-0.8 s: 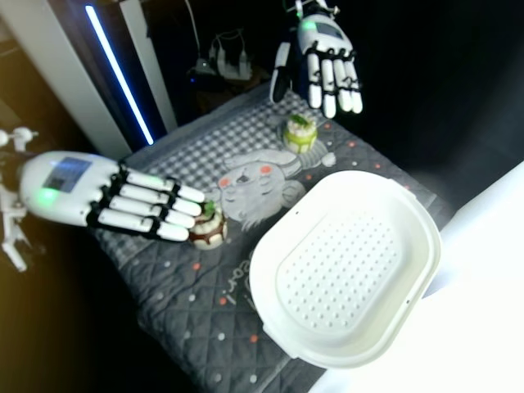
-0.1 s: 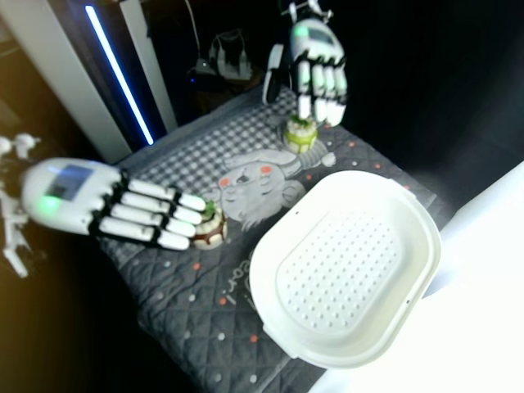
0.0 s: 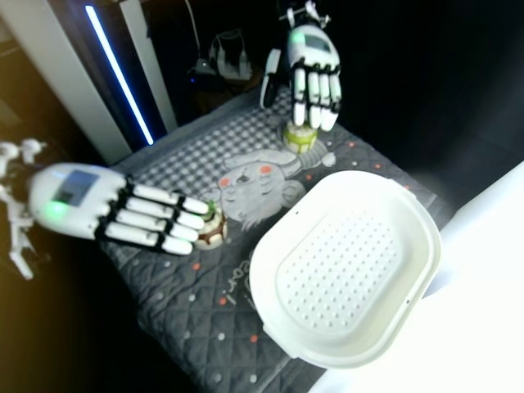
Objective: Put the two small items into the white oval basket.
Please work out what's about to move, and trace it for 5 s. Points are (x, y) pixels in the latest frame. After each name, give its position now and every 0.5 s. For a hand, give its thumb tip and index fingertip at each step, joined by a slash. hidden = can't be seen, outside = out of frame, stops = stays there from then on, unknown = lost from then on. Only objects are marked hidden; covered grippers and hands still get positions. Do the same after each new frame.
green and white toy cake: (300, 134) (300, 134) (300, 134) (303, 123) (306, 111) (317, 115) (339, 144) (362, 173) (381, 213) (394, 251) (400, 258)
brown and white toy cake: (207, 227) (207, 227) hidden hidden hidden hidden hidden hidden hidden hidden (350, 252)
left robot hand: (154, 220)/(208, 209) (174, 215)/(227, 201) (201, 212)/(253, 198) (192, 216)/(234, 204) (184, 221)/(216, 211) (193, 228)/(222, 219) (230, 239)/(265, 231) (266, 250)/(309, 243) (291, 254)/(346, 247) (278, 233)/(348, 221) (252, 209)/(326, 192)
right robot hand: (264, 107)/(299, 124) (267, 113)/(301, 134) (278, 118)/(312, 138) (281, 116)/(307, 129) (284, 113)/(302, 120) (294, 122)/(313, 129) (314, 148)/(348, 166) (333, 173)/(383, 202) (334, 188)/(407, 226) (326, 165)/(419, 189) (338, 131)/(431, 130)

